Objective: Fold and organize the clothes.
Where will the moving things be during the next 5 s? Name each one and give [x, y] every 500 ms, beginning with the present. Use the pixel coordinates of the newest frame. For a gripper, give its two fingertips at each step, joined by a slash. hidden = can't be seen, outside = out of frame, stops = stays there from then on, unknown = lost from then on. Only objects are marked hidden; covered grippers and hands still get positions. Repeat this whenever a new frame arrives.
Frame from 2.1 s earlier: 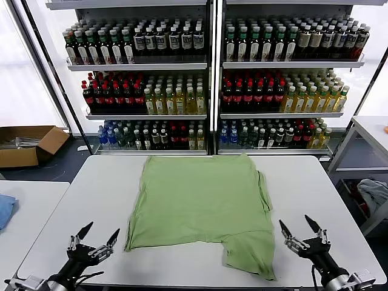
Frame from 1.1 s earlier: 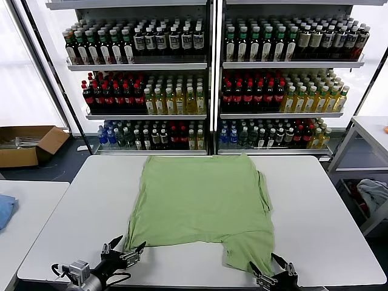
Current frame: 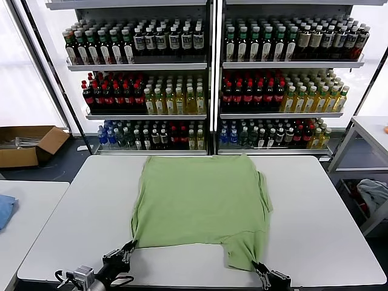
light green polo shirt: [204, 206] [202, 206] [200, 209] [199, 208] [199, 201] [199, 195] stops
robot's left gripper: [134, 241]/[136, 241] [130, 232]/[131, 233] [125, 234]/[127, 234] [127, 226]/[128, 226] [131, 206]/[132, 206] [139, 193]/[140, 193] [136, 195]/[139, 195] [126, 203]/[141, 203] [125, 210]/[145, 210] [133, 213]/[143, 213] [137, 216]/[138, 216]
robot's right gripper: [251, 259]/[250, 259] [251, 256]/[249, 257] [251, 252]/[250, 253] [250, 233]/[248, 234] [253, 213]/[252, 214] [251, 195]/[249, 196] [252, 188]/[243, 190] [272, 200]/[251, 205] [267, 217]/[252, 221] [260, 222]/[258, 223] [260, 224]/[259, 225]

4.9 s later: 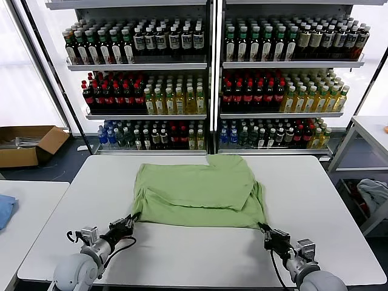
light green polo shirt: [200, 194] [199, 199] [196, 215] [196, 230] stops
robot's left gripper: [138, 215]/[139, 215] [132, 223]/[134, 223] [122, 243]/[124, 243] [115, 259]/[124, 260] [99, 230]/[122, 232] [107, 202]/[127, 206] [116, 191]/[134, 194] [120, 190]/[138, 193] [125, 196]/[139, 199] [131, 198]/[134, 199] [133, 200]/[134, 200]
robot's right gripper: [260, 224]/[258, 224] [260, 231]/[259, 232] [264, 255]/[262, 256] [278, 249]/[266, 252] [289, 203]/[267, 211] [264, 174]/[247, 181] [250, 168]/[234, 175] [240, 173]/[225, 180] [232, 178]/[223, 182] [228, 176]/[227, 177] [236, 176]/[226, 180]

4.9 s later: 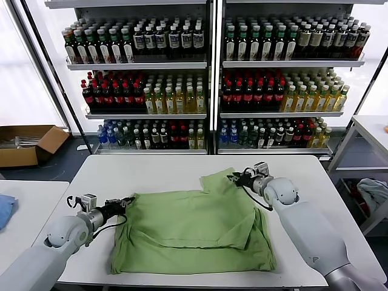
light green polo shirt: [196, 230] [195, 230] [195, 230] [195, 232] [194, 234] [194, 236] [195, 244] stops
robot's left gripper: [133, 200]/[134, 200] [133, 201]/[134, 201] [133, 202]/[134, 202] [131, 198]/[132, 198] [128, 197]/[129, 197] [128, 210]/[129, 210] [122, 233]/[125, 234] [104, 233]/[121, 237] [103, 238]/[128, 237] [118, 247]/[135, 245] [127, 249]/[129, 249]
robot's right gripper: [235, 175]/[227, 179] [234, 178]/[225, 182] [231, 180]/[229, 180] [233, 173]/[231, 174] [242, 180]/[241, 180] [251, 205]/[250, 206] [264, 227]/[259, 228] [302, 216]/[283, 220] [321, 214]/[296, 219] stops

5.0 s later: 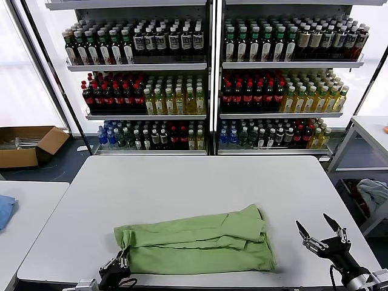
light green polo shirt: [197, 244] [170, 243] [121, 237] [127, 237] [139, 240] [143, 241] [143, 241] [143, 241] [143, 241] [147, 242] [147, 241]
robot's left gripper: [127, 249]/[129, 249] [96, 236]/[97, 236] [46, 209]/[48, 209] [87, 203]/[88, 203] [131, 215]/[132, 215] [161, 224]/[164, 224] [162, 232]/[181, 233] [110, 221]/[135, 220] [99, 228]/[123, 225] [111, 231]/[127, 229] [122, 231]/[124, 231]

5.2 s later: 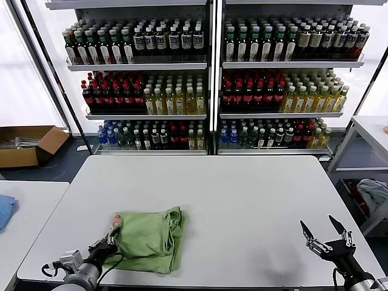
light green polo shirt: [146, 241] [78, 231] [36, 223] [58, 223] [115, 228] [154, 228] [170, 230] [169, 230] [168, 230] [188, 230] [208, 230]
robot's left gripper: [117, 229]/[118, 229] [53, 217]/[55, 217] outside [53, 200]/[55, 200] [147, 219]/[149, 219] [188, 216]/[191, 216] [179, 203]/[192, 198] [139, 197]/[158, 189] [129, 199]/[150, 192] [124, 200]/[145, 192] [124, 201]/[145, 194]
robot's right gripper: [328, 217]/[301, 221] [328, 213]/[301, 217] [330, 213]/[303, 216] [333, 212]/[306, 216] [336, 217]/[308, 220] [322, 213]/[295, 217] [274, 218]/[250, 224] [219, 233]/[198, 239] [201, 233]/[192, 236] [219, 229]/[217, 230] [248, 226]/[240, 229]

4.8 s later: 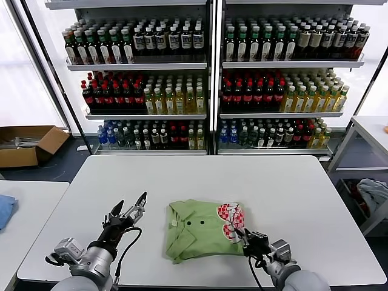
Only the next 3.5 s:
robot's left gripper: [125, 201]/[146, 194] [123, 202]/[145, 195] [121, 204]/[143, 198] [122, 205]/[144, 199] [120, 206]/[141, 199] [119, 205]/[141, 199] [107, 198]/[129, 193] [85, 189]/[111, 187]
robot's right gripper: [238, 228]/[235, 229] [260, 220]/[244, 226] [240, 210]/[218, 216] [238, 210]/[216, 214] [217, 206]/[194, 212] [217, 199]/[195, 206] [262, 183]/[238, 187] [313, 195]/[287, 197]

